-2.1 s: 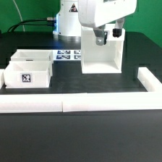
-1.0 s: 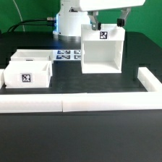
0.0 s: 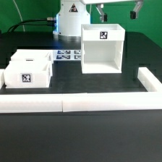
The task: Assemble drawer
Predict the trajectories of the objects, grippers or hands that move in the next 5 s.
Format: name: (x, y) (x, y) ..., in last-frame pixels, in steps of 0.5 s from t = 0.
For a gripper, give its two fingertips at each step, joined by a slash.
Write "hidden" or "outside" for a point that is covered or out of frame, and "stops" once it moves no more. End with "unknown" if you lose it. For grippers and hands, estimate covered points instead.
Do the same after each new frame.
white drawer housing: (103, 49) (103, 49) (103, 49) (103, 49) (103, 49) (103, 49) (101, 54) (99, 64) (101, 70) (98, 68) (104, 65)
robot gripper: (105, 22)/(132, 19) (105, 25)/(132, 22) (106, 29)/(131, 26) (111, 33)/(130, 32) (118, 33)/(123, 32) (118, 32)/(123, 31) (117, 35)/(123, 35) (118, 45)/(124, 45) (122, 51)/(129, 50) (122, 50)/(129, 50) (123, 49)/(130, 50)

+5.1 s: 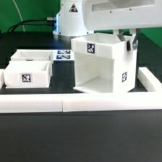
white drawer housing: (105, 64) (114, 65) (123, 65) (128, 68) (133, 70) (134, 70) stops
robot gripper: (124, 49)/(130, 50) (128, 50)/(133, 52) (132, 51)/(136, 54) (136, 54)/(140, 57) (140, 56)/(145, 60) (141, 54)/(150, 62) (141, 52)/(155, 60) (140, 48)/(157, 54) (127, 39)/(153, 42) (115, 31)/(149, 30) (99, 31)/(132, 29)

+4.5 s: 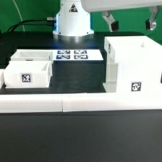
robot gripper: (115, 31)/(149, 30) (99, 31)/(132, 29) (82, 31)/(116, 28) (66, 31)/(99, 26) (55, 41)/(88, 37) (45, 51)/(76, 48) (36, 61)/(66, 59) (36, 70)/(63, 68) (38, 74)/(59, 73) (44, 75)/(52, 75) (46, 75)/(51, 75)

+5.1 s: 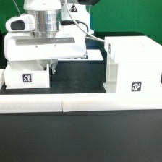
white drawer with knob: (27, 74) (37, 73) (47, 71) (55, 73) (63, 76) (69, 77) (77, 78) (79, 79) (80, 79) (86, 82) (90, 84)
robot gripper: (46, 75)/(51, 75) (54, 72)/(59, 71) (62, 69)/(67, 68) (64, 71)/(69, 69) (66, 73)/(70, 71) (66, 74)/(69, 71) (70, 76)/(71, 72) (71, 77)/(72, 73) (73, 77)/(73, 74) (78, 80)/(78, 76) (81, 82)/(81, 78)

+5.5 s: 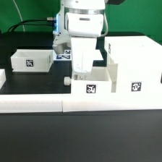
white drawer with knob: (90, 83) (94, 84) (95, 84) (95, 84) (96, 84) (96, 84) (97, 84) (98, 84) stops
robot gripper: (81, 82)/(82, 78) (85, 82)/(85, 78) (85, 82)/(85, 78) (86, 82)/(86, 79) (87, 83)/(87, 79) (86, 83)/(86, 79) (87, 83)/(86, 79) (87, 83)/(87, 79) (88, 83)/(87, 79) (88, 84)/(88, 78) (89, 85)/(88, 75)

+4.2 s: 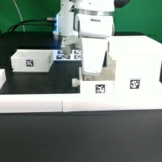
white drawer with knob: (99, 84) (99, 84) (99, 84) (99, 84) (99, 85) (99, 86) (99, 86) (100, 86) (106, 85) (113, 84) (120, 84)
robot gripper: (88, 83)/(88, 79) (89, 84)/(88, 77) (89, 85)/(88, 74) (88, 84)/(87, 71) (81, 76)/(81, 65) (74, 74)/(75, 63) (61, 80)/(62, 69) (67, 86)/(67, 79) (75, 88)/(75, 83) (79, 89)/(79, 85) (81, 89)/(81, 85)

